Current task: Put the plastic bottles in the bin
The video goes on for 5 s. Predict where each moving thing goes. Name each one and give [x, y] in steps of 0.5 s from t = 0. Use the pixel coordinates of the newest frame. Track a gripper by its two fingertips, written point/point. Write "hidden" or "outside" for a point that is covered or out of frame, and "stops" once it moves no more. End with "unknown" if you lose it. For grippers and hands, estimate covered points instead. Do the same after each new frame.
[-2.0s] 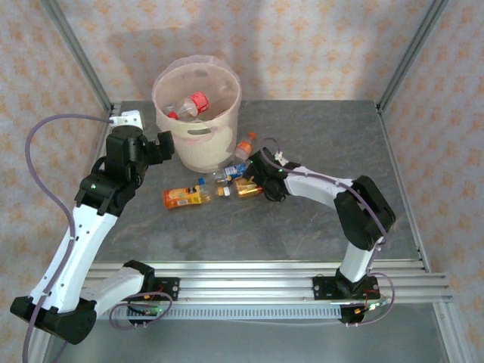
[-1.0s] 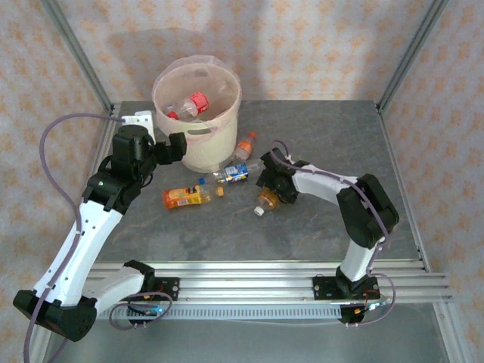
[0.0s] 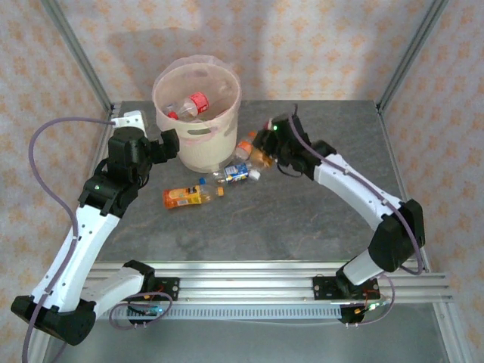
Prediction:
gold and red tea bottle with white cap: [264, 150] [245, 119] [225, 89] [221, 102] stops
robot's left gripper: [136, 138]/[169, 132] [136, 137]/[169, 130] [138, 134]/[171, 127] [141, 134]/[173, 127] [144, 132]/[176, 125] [134, 143]/[165, 132] [139, 190]/[159, 169] [158, 209]/[168, 183] [173, 211]/[179, 185] [180, 207]/[185, 183] [181, 209]/[186, 189]
robot's right gripper: [259, 141]/[272, 150] [235, 80]/[248, 91] [215, 67]/[229, 79] [211, 76]/[235, 91] [222, 79]/[247, 89] [245, 91]/[277, 98] [271, 138]/[302, 142] [280, 152]/[309, 157] [278, 156]/[307, 161] [278, 159]/[306, 163] [276, 160]/[305, 165]

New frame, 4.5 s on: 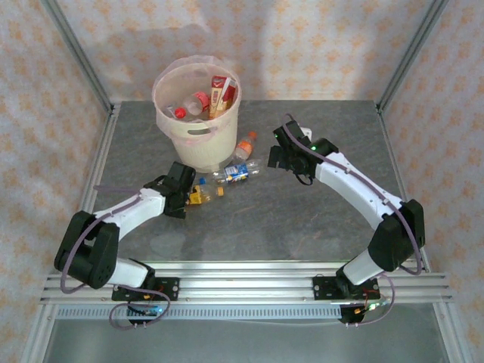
orange juice bottle with yellow cap: [191, 196] [183, 194] [174, 192] [162, 163] [148, 115] [159, 74] hidden [189, 83] stops
robot's left gripper: [180, 207]/[185, 183] [181, 209]/[186, 190] [173, 204]/[176, 191] [128, 173]/[135, 160] [110, 90]/[128, 86] [149, 35]/[167, 39] [170, 48]/[185, 57] [170, 57]/[192, 74] [173, 56]/[193, 71] [176, 60]/[194, 73] [176, 65]/[194, 77]
robot's right gripper: [278, 159]/[306, 164] [276, 160]/[305, 165] [277, 161]/[305, 166] [278, 162]/[306, 168] [278, 160]/[306, 167] [276, 162]/[303, 170] [275, 164]/[301, 174] [275, 164]/[301, 174] [275, 163]/[301, 173] [275, 163]/[301, 173] [271, 170]/[296, 181]

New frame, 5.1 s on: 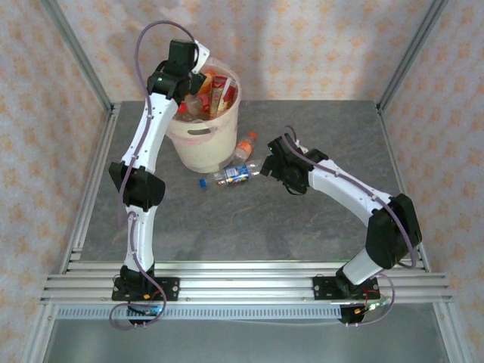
clear bottle with blue label and cap: [233, 175] [233, 175] [233, 175] [232, 178] [231, 180] [231, 181] [225, 197] [219, 209] [220, 205] [221, 200] [217, 199]
robot's left gripper: [175, 65]/[193, 77] [146, 54]/[173, 61] [116, 87]/[155, 84] [117, 111]/[153, 103] [126, 117]/[160, 110] [141, 138]/[172, 130] [132, 152]/[161, 138] [137, 184]/[158, 169] [123, 190]/[143, 171] [117, 191]/[137, 171] [115, 191]/[137, 170]
robot's right gripper: [270, 170]/[295, 182] [266, 167]/[289, 181] [249, 163]/[269, 178] [244, 165]/[264, 180] [243, 169]/[263, 183] [241, 172]/[262, 185] [238, 186]/[262, 195] [230, 204]/[254, 191] [221, 216]/[239, 198] [220, 221]/[235, 204] [218, 211]/[226, 201]

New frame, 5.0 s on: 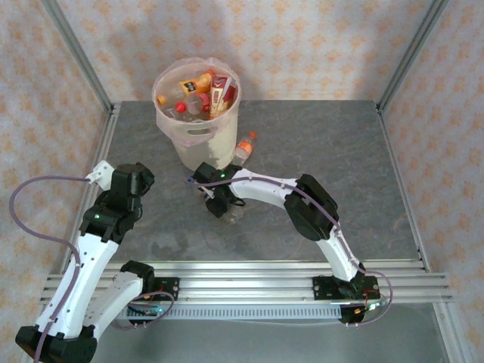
clear bottle with blue label and cap: [217, 199] [219, 154] [214, 84] [202, 80] [196, 80] [199, 85] [203, 88] stops
robot's left gripper: [115, 191]/[137, 170] [113, 192]/[136, 169] [114, 189]/[137, 166] [120, 182]/[143, 160] [123, 172]/[146, 151] [115, 120]/[141, 99] [117, 111]/[144, 90] [110, 115]/[138, 93] [112, 123]/[139, 102] [112, 127]/[139, 105] [113, 128]/[140, 107]
robot's right gripper: [218, 210]/[226, 202] [219, 168]/[228, 160] [210, 102]/[222, 96] [194, 88]/[206, 83] [193, 93]/[209, 86] [193, 99]/[213, 89] [189, 100]/[217, 87] [231, 58]/[263, 63] [264, 97]/[289, 110] [255, 128]/[275, 141] [244, 138]/[262, 151]

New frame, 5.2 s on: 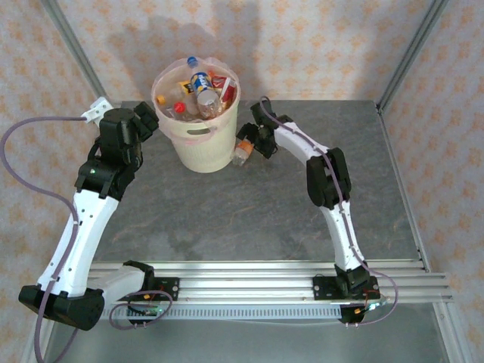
small clear bottle with orange label and cap: [244, 149] [251, 151] [258, 151] [264, 148] [262, 141] [250, 132] [234, 127] [219, 123] [203, 115] [186, 106] [170, 96]
robot's left gripper: [114, 130]/[140, 108] [114, 130]/[141, 109] [115, 132]/[141, 110] [117, 132]/[143, 111] [166, 116]/[192, 107] [222, 124]/[246, 128] [226, 127]/[250, 130] [225, 125]/[238, 125] [154, 78]/[169, 74] [139, 64]/[154, 62] [155, 78]/[170, 78]
robot's right gripper: [241, 139]/[259, 152] [242, 147]/[259, 157] [248, 156]/[263, 163] [259, 168]/[271, 171] [262, 148]/[274, 147] [245, 150]/[257, 145] [224, 145]/[235, 139] [217, 147]/[231, 137] [232, 141]/[256, 132] [246, 142]/[273, 138] [248, 141]/[276, 138]

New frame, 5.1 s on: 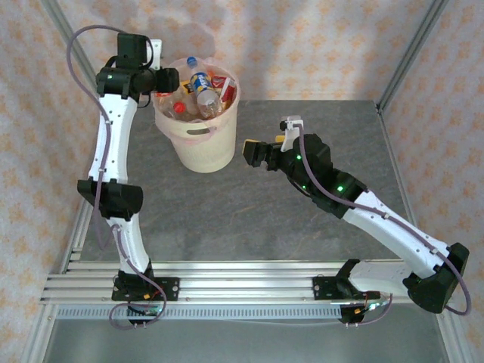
small clear bottle with orange label and cap: [166, 95] [171, 104] [173, 110] stops
robot's left gripper: [157, 79]/[173, 79] [159, 83]/[182, 83] [164, 84]/[179, 82] [156, 77]/[172, 74] [99, 96]/[135, 85] [96, 185]/[124, 166] [113, 205]/[137, 188] [114, 198]/[141, 183] [116, 190]/[144, 179] [124, 184]/[151, 176] [124, 177]/[151, 170]
robot's right gripper: [248, 141]/[276, 138] [248, 141]/[276, 138] [249, 142]/[277, 139] [255, 143]/[284, 141] [288, 141]/[321, 145] [324, 159]/[357, 169] [346, 172]/[377, 186] [352, 174]/[379, 192] [349, 172]/[375, 188] [348, 169]/[373, 182] [342, 166]/[368, 178]

